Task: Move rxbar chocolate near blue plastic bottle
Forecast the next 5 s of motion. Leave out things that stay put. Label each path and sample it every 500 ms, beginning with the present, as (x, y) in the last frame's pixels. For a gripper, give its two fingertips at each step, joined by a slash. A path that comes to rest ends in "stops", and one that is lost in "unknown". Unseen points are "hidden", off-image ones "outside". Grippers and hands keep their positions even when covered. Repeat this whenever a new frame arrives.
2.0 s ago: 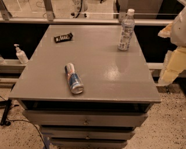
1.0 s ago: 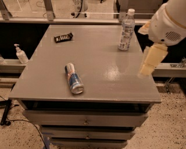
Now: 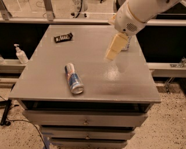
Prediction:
robot gripper: (107, 61)/(106, 58) (93, 57)/(93, 54) (78, 51)/(78, 48) (68, 44)/(69, 41) (62, 43)/(63, 39) (59, 43)/(60, 39) (57, 43)/(59, 38) (60, 42)/(61, 37) (62, 39)/(62, 36) (63, 37)/(64, 35) (64, 36)/(64, 35)

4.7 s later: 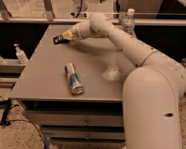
black chocolate RXBAR: (62, 39) (63, 41) (67, 43) (76, 48) (87, 53) (99, 58) (106, 60) (110, 58) (119, 54) (127, 51) (130, 48)
robot gripper: (63, 36)/(64, 35) (64, 36)/(65, 35) (67, 36)/(68, 35) (77, 41)/(77, 39) (90, 46)/(90, 45) (102, 51)/(102, 50) (110, 54)/(110, 53) (115, 52)/(115, 50) (124, 49)/(124, 47) (131, 46)/(131, 44) (135, 44)/(135, 42)

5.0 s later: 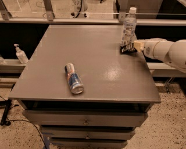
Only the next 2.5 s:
robot gripper: (135, 44)/(135, 42) (133, 46)/(133, 44) (131, 47)/(132, 45) (126, 49)/(128, 47) (135, 48)/(137, 46) (144, 47)/(146, 45)

